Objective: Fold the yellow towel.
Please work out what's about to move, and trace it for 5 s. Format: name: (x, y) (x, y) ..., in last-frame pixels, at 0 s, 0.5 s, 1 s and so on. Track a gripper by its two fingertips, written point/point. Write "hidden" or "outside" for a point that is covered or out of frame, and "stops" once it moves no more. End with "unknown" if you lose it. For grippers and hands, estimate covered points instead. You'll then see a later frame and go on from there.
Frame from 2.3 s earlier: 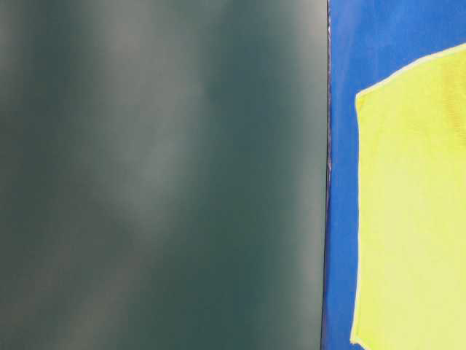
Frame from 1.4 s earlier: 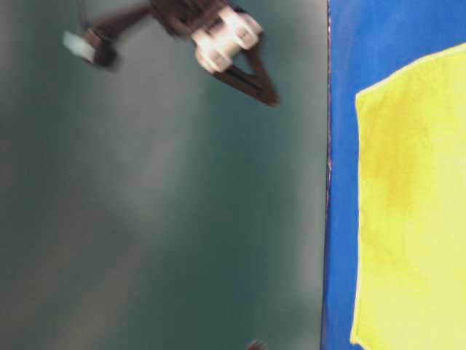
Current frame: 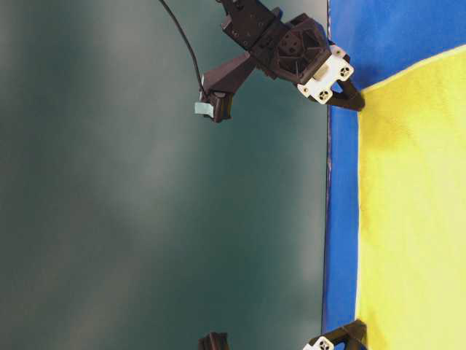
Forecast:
yellow towel: (414, 204) (405, 206) (401, 209) (431, 198) (434, 190) (436, 186) (437, 189) (437, 192) (438, 197) (438, 198) (435, 200)
left gripper: (363, 326)/(360, 322) (324, 317)/(320, 314) (334, 340)/(330, 336) outside outside outside outside outside outside outside outside
right gripper: (360, 110)/(363, 106) (334, 109)/(338, 105) (336, 109)/(339, 104) (387, 87)/(392, 81) (410, 79)/(415, 73) (413, 76)/(418, 69) (387, 80)/(393, 73) (361, 85)/(368, 77) (409, 85)/(414, 78) (425, 84)/(429, 78) (418, 79)/(422, 73)

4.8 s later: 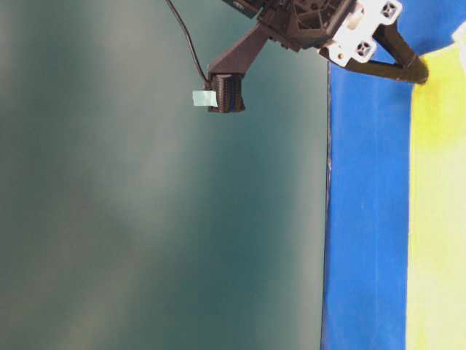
yellow towel: (438, 198) (430, 203) (380, 200) (351, 185) (337, 157) (353, 103) (357, 36) (376, 35) (386, 73) (398, 108) (408, 138)
left gripper: outside outside outside outside (285, 198)/(277, 192) (316, 74)/(307, 69) (321, 10)/(310, 9) (408, 10)/(397, 8) (459, 53)/(449, 49) (457, 115)/(448, 111) (442, 176)/(433, 171)
right gripper: (423, 82)/(427, 77) (411, 74)/(414, 68) (318, 75)/(323, 69) (274, 89)/(278, 84) (246, 111)/(250, 106) (240, 136)/(244, 132) (244, 70)/(248, 65) (265, 69)/(269, 64) (287, 112)/(291, 106) (294, 145)/(298, 140) (294, 162)/(298, 156)

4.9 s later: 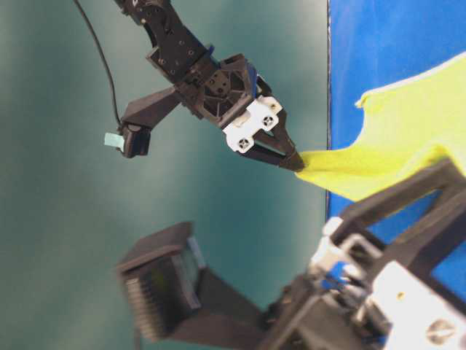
yellow towel: (408, 136) (409, 143) (411, 150) (413, 157) (413, 157) (413, 157) (415, 157) (417, 158) (416, 159) (414, 158) (403, 157)
left gripper: (456, 165)/(447, 160) (388, 218)/(379, 213) (320, 271)/(311, 267) (251, 324)/(243, 320) (227, 294)/(219, 289) (260, 208)/(252, 204) (327, 194)/(321, 190) (375, 206)/(370, 202) (376, 213)/(371, 209) (372, 213)/(368, 209) (346, 212)/(341, 208)
right gripper: (299, 171)/(303, 166) (275, 124)/(279, 119) (250, 76)/(256, 71) (225, 28)/(233, 24) (222, 37)/(229, 33) (273, 79)/(278, 74) (337, 103)/(341, 97) (378, 112)/(382, 107) (378, 112)/(381, 107) (373, 114)/(377, 109) (343, 118)/(347, 113)

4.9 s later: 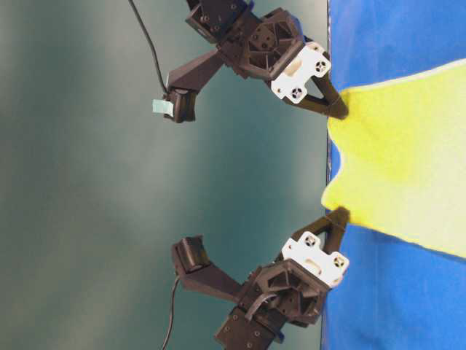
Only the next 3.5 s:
yellow towel: (404, 157) (398, 157) (418, 151) (444, 144) (443, 152) (443, 153) stops
left gripper: (347, 211)/(342, 208) (339, 217)/(333, 212) (412, 246)/(405, 239) (465, 264)/(462, 259) (465, 263)/(465, 257) outside outside outside
right gripper: (343, 119)/(347, 114) (341, 111)/(345, 106) (382, 84)/(388, 78) (454, 71)/(461, 63) (465, 78)/(465, 69) outside outside outside

